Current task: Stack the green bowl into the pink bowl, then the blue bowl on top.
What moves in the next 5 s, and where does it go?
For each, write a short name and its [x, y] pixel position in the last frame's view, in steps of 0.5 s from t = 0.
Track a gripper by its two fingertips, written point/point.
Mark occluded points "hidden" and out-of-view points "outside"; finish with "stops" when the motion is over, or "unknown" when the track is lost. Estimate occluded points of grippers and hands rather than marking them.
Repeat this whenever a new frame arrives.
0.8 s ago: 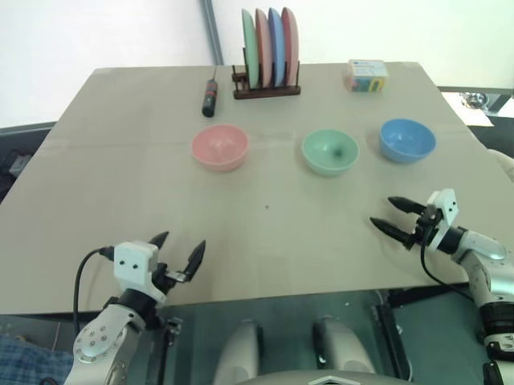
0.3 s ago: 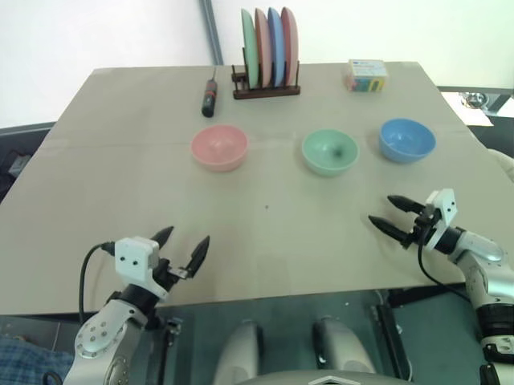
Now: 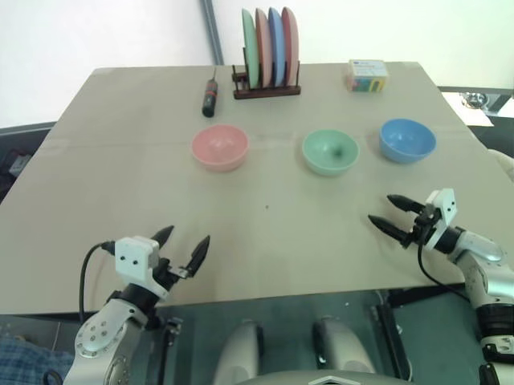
pink bowl: [220, 148] [220, 148] [220, 148] [220, 148] [220, 148] [238, 157] [269, 173] [296, 191] [303, 200] [298, 203] [296, 203]
left gripper: [174, 225]/[210, 235] [177, 201]/[214, 213] [195, 164]/[229, 179] [213, 134]/[247, 147] [223, 143]/[256, 156] [239, 166]/[262, 180] [262, 186]/[270, 196] [282, 204]/[279, 214] [295, 208]/[292, 241] [224, 181]/[244, 210] [174, 185]/[206, 209]
right gripper: [386, 196]/[368, 215] [371, 176]/[355, 201] [364, 171]/[347, 197] [363, 171]/[346, 195] [366, 173]/[348, 197] [367, 173]/[349, 197] [368, 171]/[349, 196] [368, 170]/[348, 195] [369, 169]/[348, 194] [360, 153]/[340, 179] [325, 131]/[313, 165]

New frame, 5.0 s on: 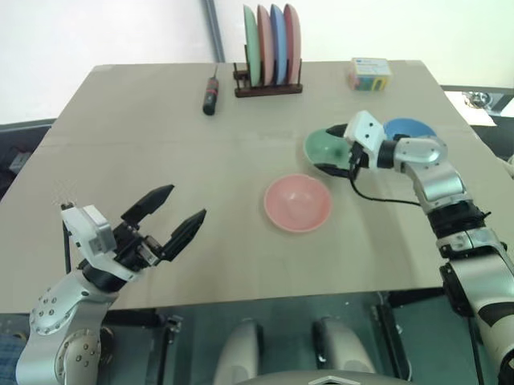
green bowl: [330, 152] [330, 152] [330, 141] [317, 163] [305, 186] [297, 199] stops
blue bowl: [408, 140] [408, 140] [408, 140] hidden hidden [408, 140] [411, 138] [413, 133] [364, 129] [325, 142] [313, 165]
left gripper: [174, 185]/[206, 209] [163, 185]/[200, 207] [166, 184]/[202, 205] [172, 177]/[206, 199] [177, 170]/[209, 194] [183, 160]/[214, 184] [186, 156]/[217, 180] [187, 157]/[217, 181] [187, 164]/[217, 190] [186, 181]/[215, 208] [182, 203]/[211, 227]
right gripper: [325, 131]/[313, 165] [325, 154]/[316, 178] [326, 158]/[316, 168] [339, 147]/[328, 164] [351, 135]/[341, 161] [370, 134]/[356, 158] [388, 142]/[375, 157] [391, 143]/[383, 152] [354, 147]/[347, 157] [340, 160]/[333, 175] [357, 176]/[349, 196]

